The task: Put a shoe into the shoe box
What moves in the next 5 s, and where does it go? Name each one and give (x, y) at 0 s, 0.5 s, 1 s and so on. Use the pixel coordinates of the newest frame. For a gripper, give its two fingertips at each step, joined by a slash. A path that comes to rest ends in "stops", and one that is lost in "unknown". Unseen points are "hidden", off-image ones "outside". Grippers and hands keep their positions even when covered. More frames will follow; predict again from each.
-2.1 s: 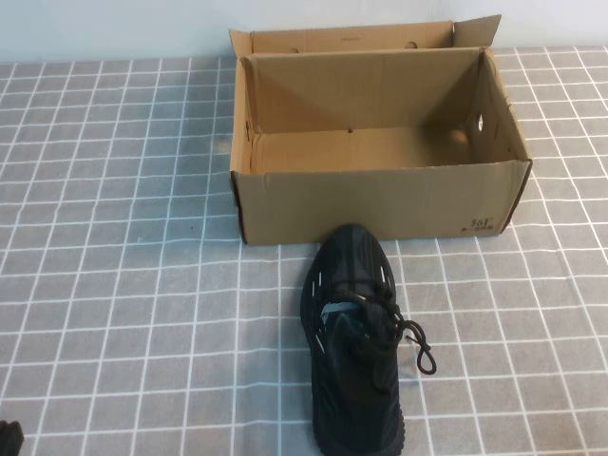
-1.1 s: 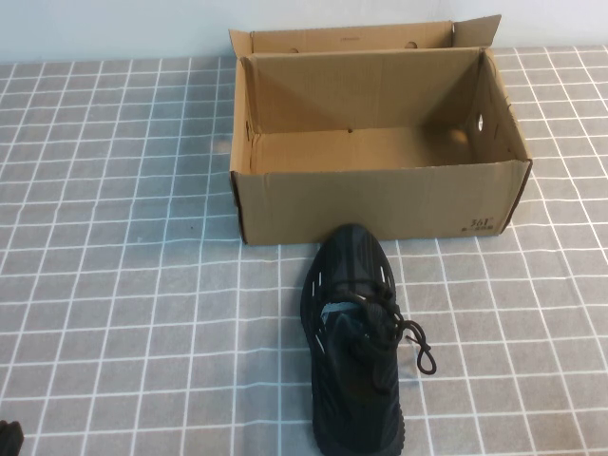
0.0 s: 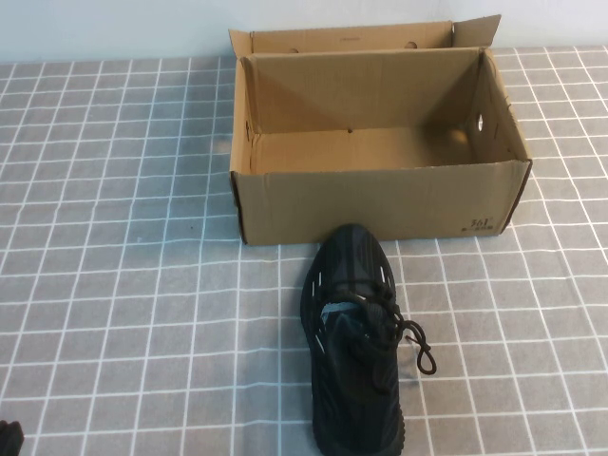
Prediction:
black sneaker: (353, 342) (353, 342) (353, 342) (353, 343) (358, 342) (380, 330) (398, 318) (396, 300) (362, 276) (337, 245) (331, 201)
robot's right gripper: outside (509, 307)/(509, 307) (346, 332)/(358, 298) (343, 318)/(355, 278) (344, 314)/(351, 288) (368, 302)/(369, 301) (396, 223)/(396, 222) (398, 209)/(399, 207) (380, 209)/(381, 208) (340, 158)/(341, 158) (334, 79)/(334, 79)

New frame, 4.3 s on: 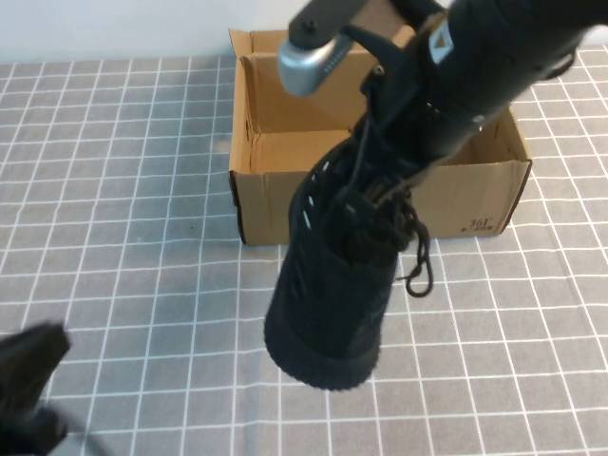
black sneaker: (339, 263) (333, 219) (327, 175) (333, 152) (340, 146) (356, 141) (371, 155) (368, 140) (358, 89) (367, 85) (373, 108)
robot's right gripper: (356, 179)/(357, 178) (326, 110)/(327, 110) (344, 71)/(345, 70) (343, 72)/(344, 71) (341, 74)/(342, 73) (343, 75)/(344, 74) (341, 82)/(346, 78) (358, 32)/(379, 15) (473, 29)/(474, 29) (586, 135)/(586, 135) outside

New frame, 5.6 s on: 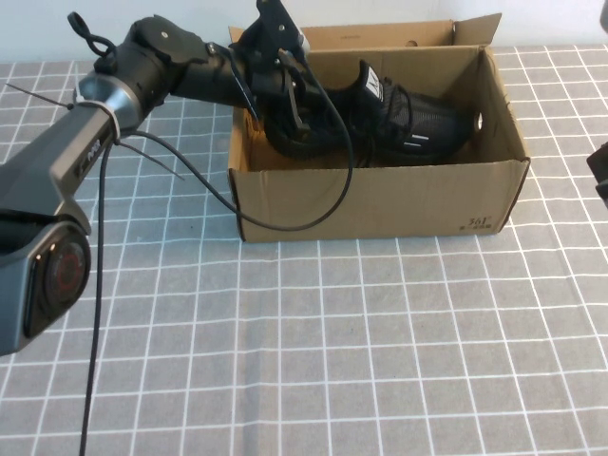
black sneaker: (368, 121) (365, 125) (362, 125) (358, 131) stops
robot's right gripper: (600, 170)/(600, 170) (598, 171)/(598, 171) (593, 175)/(593, 175) (590, 177)/(590, 177) outside outside outside outside outside outside outside

